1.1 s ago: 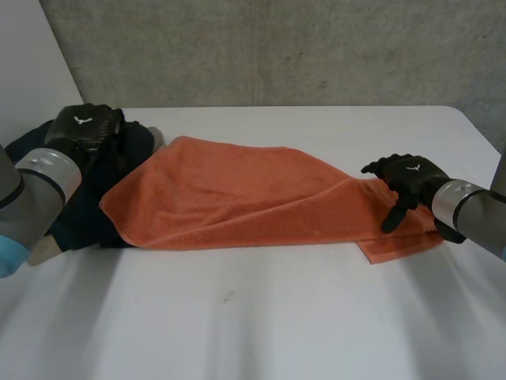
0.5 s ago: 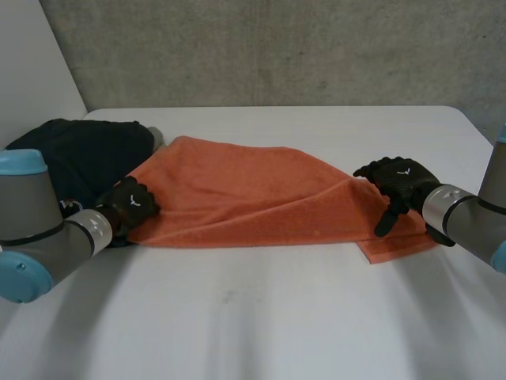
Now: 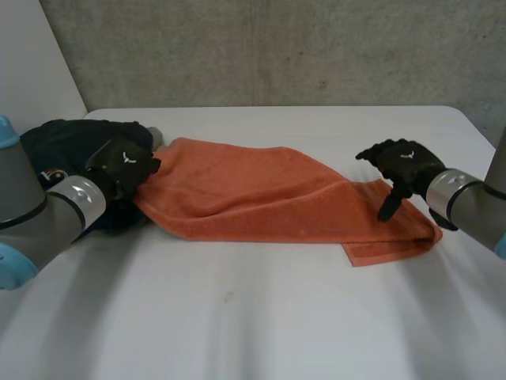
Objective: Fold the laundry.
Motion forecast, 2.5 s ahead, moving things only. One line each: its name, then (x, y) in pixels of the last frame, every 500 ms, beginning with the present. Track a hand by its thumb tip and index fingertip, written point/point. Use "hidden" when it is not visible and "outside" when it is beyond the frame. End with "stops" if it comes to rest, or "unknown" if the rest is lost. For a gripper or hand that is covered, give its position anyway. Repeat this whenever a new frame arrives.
orange towel: (270, 198) (280, 188) (254, 169) (289, 205) (304, 44) (310, 123)
left robot hand: (143, 181)/(157, 166) (153, 107)/(156, 95) (149, 67)/(151, 55) (130, 190)/(136, 179) outside (146, 105)/(146, 93)
right robot hand: (382, 218)/(357, 158) (373, 213)/(338, 163) (349, 201)/(337, 179) (452, 174)/(436, 157) outside (459, 117)/(455, 105)

